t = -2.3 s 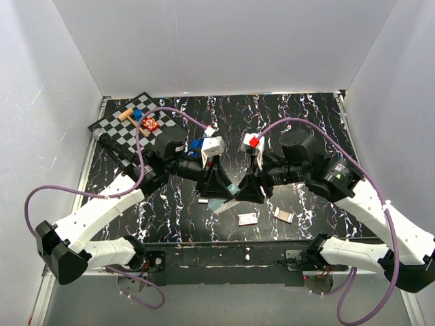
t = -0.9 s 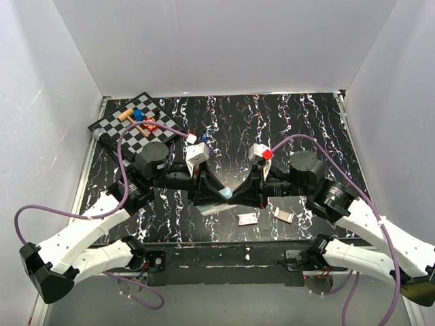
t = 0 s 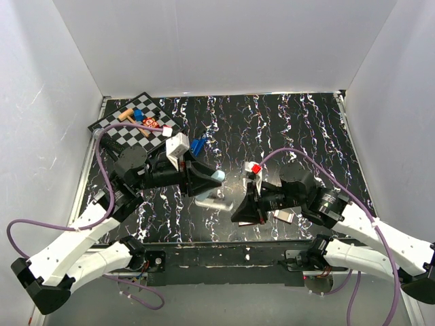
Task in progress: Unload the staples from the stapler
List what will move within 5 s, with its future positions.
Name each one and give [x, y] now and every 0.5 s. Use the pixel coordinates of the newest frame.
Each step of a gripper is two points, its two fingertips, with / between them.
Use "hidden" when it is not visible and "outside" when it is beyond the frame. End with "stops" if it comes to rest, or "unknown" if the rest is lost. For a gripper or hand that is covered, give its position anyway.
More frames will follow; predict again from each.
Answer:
light blue and white stapler: [212, 194] [215, 183] [215, 179] [215, 176] [214, 175] [210, 177] [207, 181] [204, 183] [203, 184] [206, 181] [210, 175]
robot's left gripper: [219, 175]/[221, 180] [219, 167]/[221, 173] [220, 164]/[222, 168] [220, 162]/[223, 166] [216, 156]/[221, 160] [216, 156]/[220, 158] [214, 154]/[219, 155] [214, 155]/[220, 156] [215, 158]/[220, 158] [216, 160]/[221, 161] [216, 161]/[221, 163]
robot's right gripper: [231, 219]/[231, 219] [235, 220]/[235, 220] [236, 191]/[236, 191] [221, 172]/[221, 172] [216, 171]/[216, 171] [209, 179]/[209, 179] [204, 183]/[204, 183] [203, 186]/[203, 186] [204, 187]/[204, 187] [209, 182]/[209, 182] [223, 177]/[223, 177]

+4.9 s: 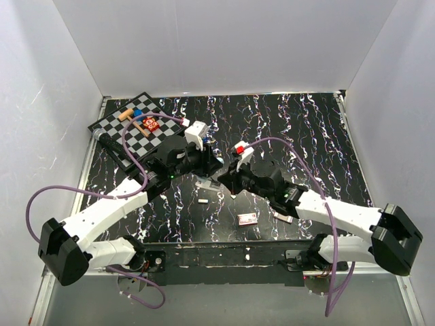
light blue and white stapler: [211, 176] [208, 170] [207, 170] [209, 174] [212, 178] [214, 183] [221, 188] [224, 181] [204, 167] [179, 164] [172, 165]
robot's left gripper: [217, 162]/[222, 164] [213, 157]/[218, 159] [213, 155]/[218, 158] [217, 160]/[220, 163] [221, 166]/[223, 171] [226, 175]/[226, 181] [231, 182]/[231, 189] [231, 173]/[233, 178] [208, 147]/[214, 149] [176, 155]/[182, 155] [170, 159]/[175, 158]
robot's right gripper: [218, 177]/[218, 177] [233, 180]/[233, 180] [222, 193]/[222, 193] [216, 185]/[216, 185] [220, 183]/[220, 183] [219, 187]/[219, 187] [225, 194]/[225, 194] [242, 178]/[242, 178] [250, 174]/[250, 174] [240, 178]/[240, 178] [236, 178]/[236, 178]

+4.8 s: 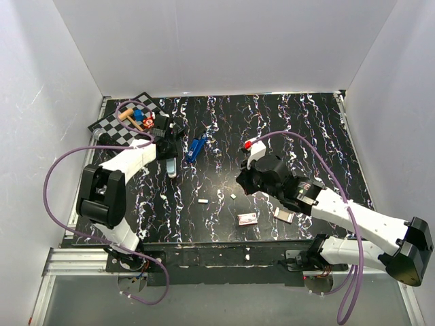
robot's left gripper: [169, 157]/[174, 156] [169, 160]/[175, 158] [165, 158]/[178, 154] [172, 149]/[186, 146] [186, 163]/[200, 163] [189, 167]/[202, 168] [190, 169]/[203, 170] stops
robot's right gripper: [237, 178]/[237, 178] [236, 179]/[236, 179] [237, 181]/[237, 181] [249, 185]/[257, 181] [285, 199]/[296, 201] [286, 217]/[297, 220] [283, 222]/[297, 226] [280, 218]/[295, 222] stops

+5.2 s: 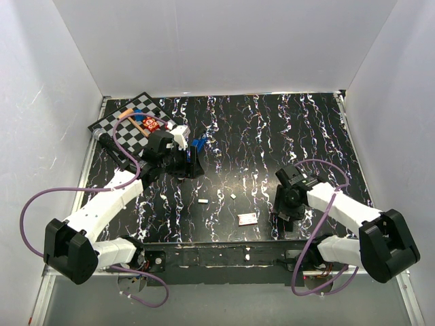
open cardboard staple tray: [283, 215] [273, 206] [262, 195] [253, 193] stops
robot's left gripper: [191, 171]/[204, 172] [191, 171]/[204, 172] [191, 171]/[204, 172] [191, 170]/[203, 172] [179, 162]/[194, 164] [147, 160]/[171, 160] [141, 162]/[166, 161] stops
robot's right gripper: [276, 215]/[290, 218] [269, 211]/[283, 213] [258, 200]/[270, 199] [253, 187]/[265, 184] [226, 190]/[236, 183] [207, 199]/[213, 189] [202, 208]/[206, 198] [201, 206]/[204, 195] [202, 205]/[204, 197] [201, 203]/[202, 200] [202, 201]/[203, 199]

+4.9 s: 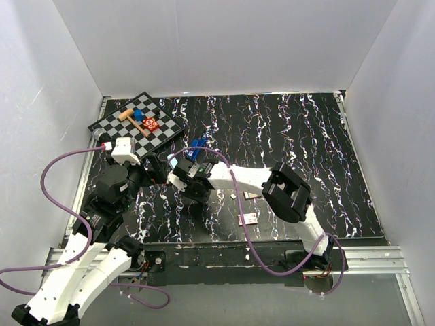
robot's right gripper: [201, 203]/[202, 200] [217, 189]/[218, 187] [244, 188]/[247, 186] [247, 187]/[250, 187] [249, 191]/[251, 190] [248, 192]/[251, 191] [248, 192]/[251, 191] [248, 193]/[251, 192] [247, 192]/[251, 191] [245, 189]/[252, 187] [233, 189]/[241, 187]

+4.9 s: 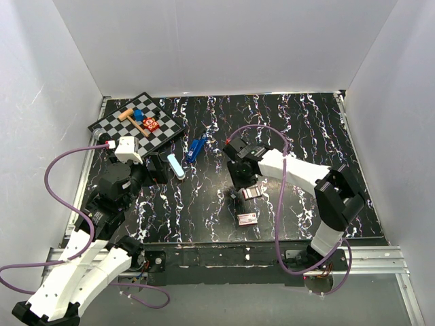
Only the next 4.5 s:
robot's right gripper: [236, 189]/[244, 187] [225, 192]/[234, 188] [228, 196]/[236, 192] [230, 198]/[236, 194] [230, 196]/[234, 194] [232, 196]/[234, 195] [235, 187]/[237, 185] [248, 188]/[251, 187] [251, 187]/[253, 186] [252, 190]/[255, 189]

